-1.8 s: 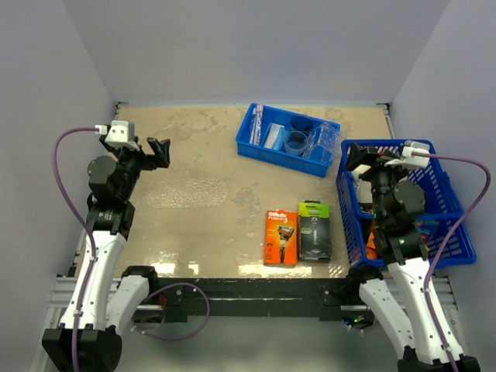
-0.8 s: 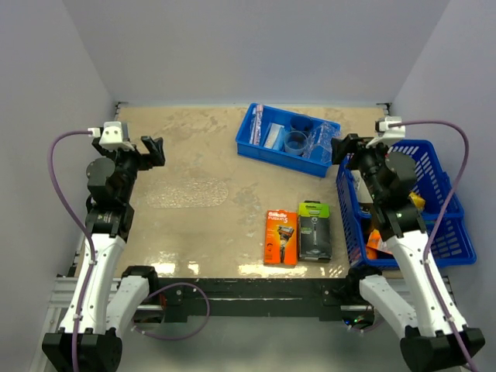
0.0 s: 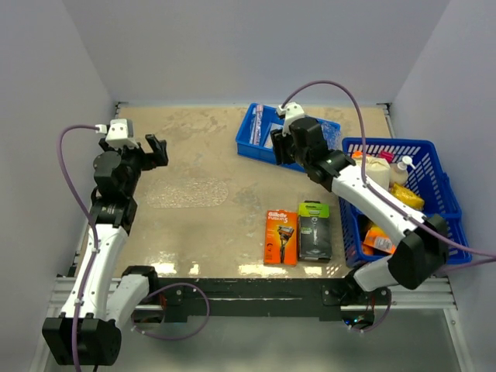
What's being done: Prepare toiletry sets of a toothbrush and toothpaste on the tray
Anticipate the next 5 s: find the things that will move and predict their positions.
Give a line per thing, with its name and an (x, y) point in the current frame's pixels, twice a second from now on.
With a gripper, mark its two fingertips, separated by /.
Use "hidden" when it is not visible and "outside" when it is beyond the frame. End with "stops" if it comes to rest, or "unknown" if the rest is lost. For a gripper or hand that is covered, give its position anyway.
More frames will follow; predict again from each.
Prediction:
robot's left gripper: (135, 143)/(164, 141) (136, 143)/(165, 142) (139, 143)/(168, 142) (140, 143)/(169, 142) (141, 143)/(170, 143) (142, 143)/(171, 143) (144, 144)/(172, 144) (146, 143)/(174, 145) (147, 144)/(175, 145) (147, 145)/(175, 146) (132, 154)/(162, 149)
robot's right gripper: (274, 150)/(287, 145) (279, 141)/(290, 138) (279, 145)/(288, 142) (281, 146)/(287, 143) (281, 146)/(286, 144) (284, 145)/(285, 144) (284, 144)/(285, 144) (286, 139)/(286, 139) (279, 134)/(279, 134) (259, 139)/(260, 139) (217, 173)/(217, 173)

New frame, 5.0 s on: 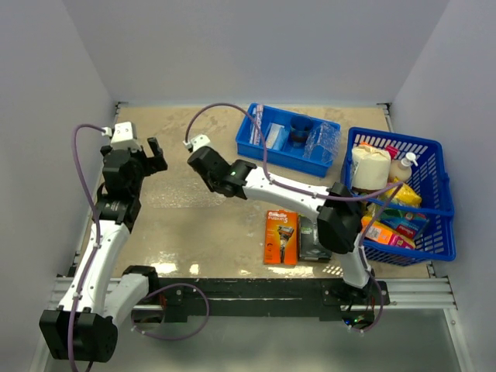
clear cup with brown band: hidden hidden hidden hidden hidden (212, 184) (212, 184) (212, 184) (212, 184) (205, 184) (194, 185)
robot's left gripper: (131, 154)/(160, 149) (125, 157)/(155, 150) (125, 157)/(155, 150) (126, 157)/(155, 150) (125, 157)/(155, 150) (129, 157)/(157, 150) (170, 170)/(190, 168) (187, 182)/(203, 181) (195, 180)/(205, 180) (198, 178)/(201, 178) (196, 178)/(197, 178)
robot's right gripper: (215, 176)/(216, 175) (207, 172)/(208, 172) (207, 177)/(207, 176) (203, 175)/(206, 174) (197, 174)/(205, 171) (221, 164)/(236, 160) (288, 156)/(307, 155) (289, 160)/(308, 160) (288, 166)/(307, 165) (288, 169)/(307, 168) (290, 170)/(309, 168)

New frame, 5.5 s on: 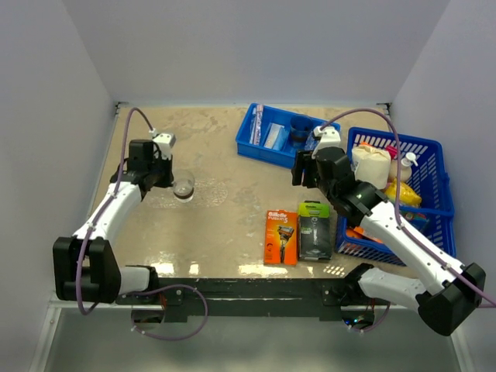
clear cup with brown band: (183, 186) (170, 187) (160, 186) (155, 184) stops
robot's left gripper: (172, 178)/(172, 178) (156, 179)/(157, 179) (148, 178)/(149, 178) (143, 175)/(144, 175) (143, 176)/(144, 176) (142, 176)/(143, 176) (140, 176)/(141, 176) (133, 174)/(145, 174) (122, 163)/(143, 163) (161, 140)/(182, 148) (167, 152)/(188, 158)
robot's right gripper: (293, 169)/(312, 167) (294, 170)/(314, 166) (294, 170)/(314, 166) (294, 170)/(314, 166) (293, 170)/(314, 165) (292, 170)/(314, 165) (292, 170)/(315, 165) (292, 170)/(315, 165) (291, 170)/(315, 165) (291, 145)/(316, 141) (300, 138)/(321, 133)

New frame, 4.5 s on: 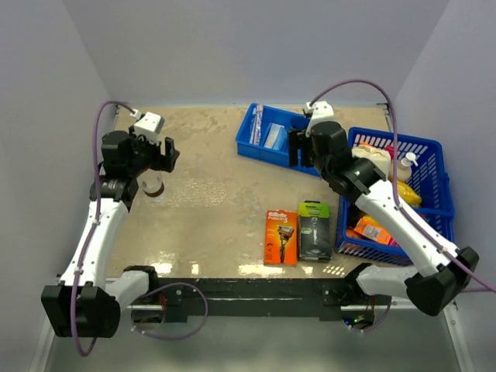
clear textured toothbrush holder: hidden hidden (322, 144) (322, 144) (322, 144) (321, 143) (320, 143) (323, 138) (323, 132) (311, 132) (283, 151)
robot's left gripper: (157, 144)/(177, 151) (167, 152)/(187, 158) (166, 149)/(188, 156) (167, 149)/(188, 156) (167, 149)/(188, 156) (167, 149)/(188, 156) (167, 149)/(188, 156) (167, 149)/(188, 156) (168, 149)/(189, 156) (187, 152)/(204, 163) (209, 158)/(221, 174)
robot's right gripper: (291, 150)/(315, 145) (299, 139)/(321, 134) (306, 137)/(326, 132) (309, 143)/(328, 138) (317, 142)/(334, 137) (320, 142)/(330, 138) (326, 139)/(329, 138) (329, 137)/(332, 136) (334, 125)/(337, 124) (329, 124)/(333, 123) (288, 151)/(291, 149)

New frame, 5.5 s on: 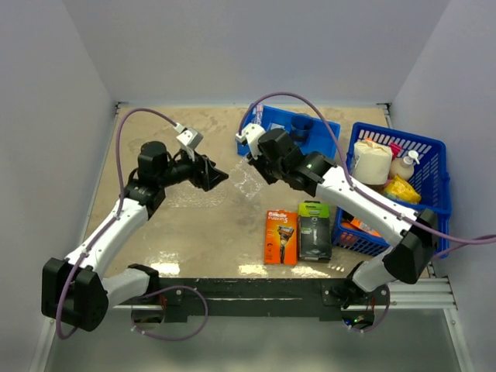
clear textured toothbrush holder: (250, 176) (243, 186) (242, 189) (241, 191) (240, 191) (240, 192) (238, 192) (229, 192) (215, 187) (199, 182) (187, 185)
robot's left gripper: (216, 164)/(228, 175) (220, 165)/(233, 173) (223, 166)/(234, 172) (231, 169)/(235, 172) (233, 172)/(235, 174) (233, 171)/(235, 173) (233, 173)/(236, 174) (227, 177)/(230, 178) (204, 171)/(207, 172) (186, 168)/(189, 168) (175, 172)/(178, 172)
robot's right gripper: (262, 169)/(265, 167) (251, 176)/(254, 174) (247, 178)/(249, 176) (248, 179)/(251, 176) (250, 180)/(252, 178) (250, 179)/(254, 176) (250, 179)/(262, 172) (256, 167)/(272, 160) (269, 165)/(286, 159) (276, 168)/(294, 163) (278, 169)/(296, 163)

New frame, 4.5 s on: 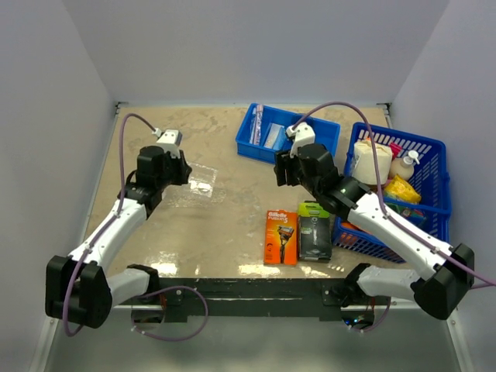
clear textured toothbrush holder: (199, 181) (187, 184) (182, 186) (181, 187) (180, 188) (180, 188) (179, 190) (180, 191) (181, 192) hidden hidden
robot's left gripper: (187, 168)/(190, 168) (176, 172)/(179, 171) (170, 174)/(174, 174) (170, 176)/(174, 176) (169, 177)/(172, 177) (168, 177)/(171, 176) (166, 177)/(172, 177) (174, 174)/(186, 175) (189, 185)/(202, 187) (197, 195)/(209, 197) (194, 193)/(206, 195)

